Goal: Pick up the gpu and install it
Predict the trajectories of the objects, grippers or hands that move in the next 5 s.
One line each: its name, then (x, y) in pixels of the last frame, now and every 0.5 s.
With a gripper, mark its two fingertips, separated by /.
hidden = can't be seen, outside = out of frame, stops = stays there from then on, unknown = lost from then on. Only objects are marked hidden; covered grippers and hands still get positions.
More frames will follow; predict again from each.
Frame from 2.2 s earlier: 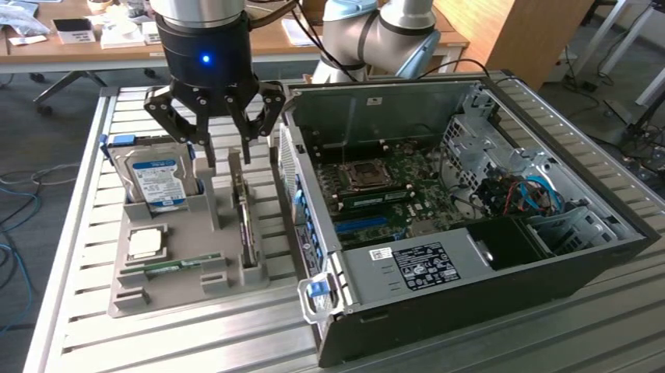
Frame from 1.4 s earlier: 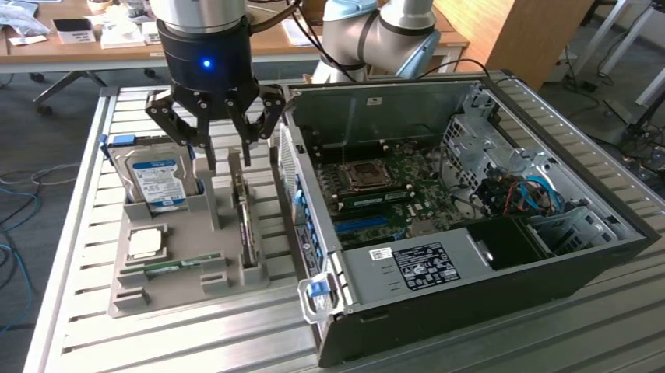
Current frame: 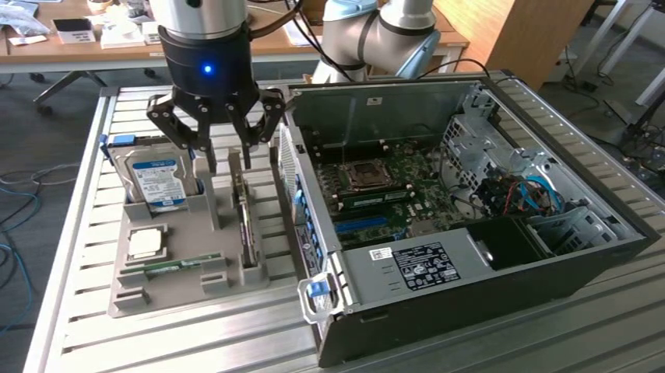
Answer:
gripper: (247, 166)/(216, 169) (247, 166)/(217, 170) (248, 168)/(217, 172) (248, 172)/(218, 175) (248, 173)/(218, 177) (248, 173)/(218, 177) (249, 175)/(219, 179) (249, 178)/(219, 181) (249, 181)/(220, 184) (250, 184)/(221, 187) (250, 187)/(221, 190)

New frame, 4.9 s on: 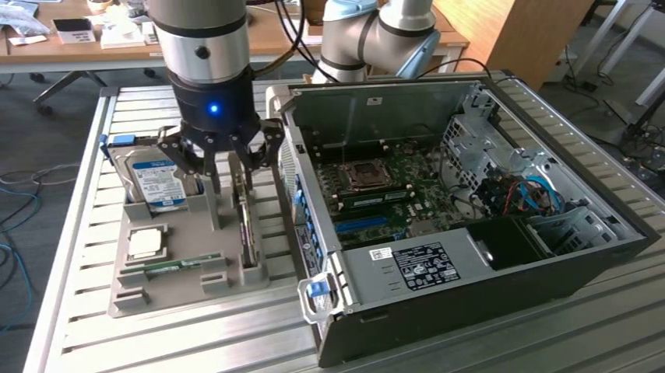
gripper: (250, 186)/(221, 190) (251, 191)/(222, 194) (251, 194)/(223, 197) (251, 196)/(223, 200) (252, 199)/(224, 202) (252, 199)/(224, 203) (255, 199)/(227, 203) (255, 202)/(228, 205) (256, 205)/(229, 209) (256, 208)/(229, 211) (256, 210)/(230, 214)

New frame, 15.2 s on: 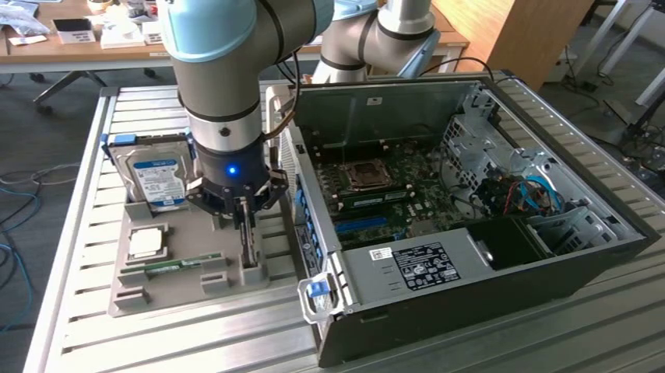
slim graphics card: (244, 218) (244, 218) (244, 218) (244, 218) (244, 216) (244, 213) (244, 209) (243, 206) (243, 201) (242, 197) (241, 192)
gripper: (253, 222)/(242, 224) (253, 222)/(242, 224) (253, 222)/(242, 224) (253, 222)/(242, 224) (253, 221)/(241, 223) (252, 217)/(241, 219) (252, 213)/(240, 215) (251, 208)/(239, 210) (251, 204)/(238, 206) (250, 199)/(238, 201) (249, 194)/(237, 196)

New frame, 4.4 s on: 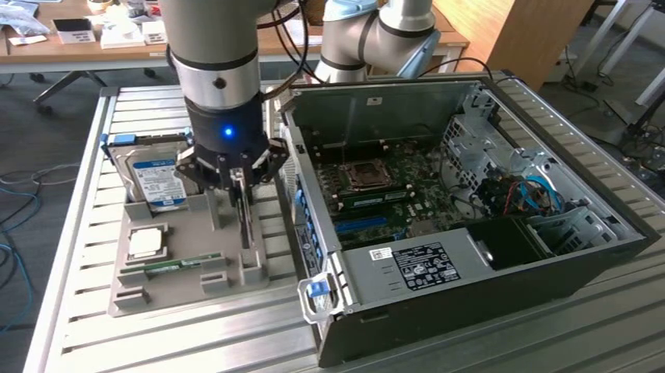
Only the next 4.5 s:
slim graphics card: (242, 198) (241, 193) (241, 188) (240, 182) (239, 178) (238, 173) (237, 168) (236, 163) stops
gripper: (250, 200)/(238, 202) (249, 195)/(237, 197) (249, 189)/(236, 191) (248, 184)/(235, 186) (247, 179)/(234, 181) (247, 174)/(233, 176) (246, 169)/(232, 171) (245, 165)/(232, 166) stops

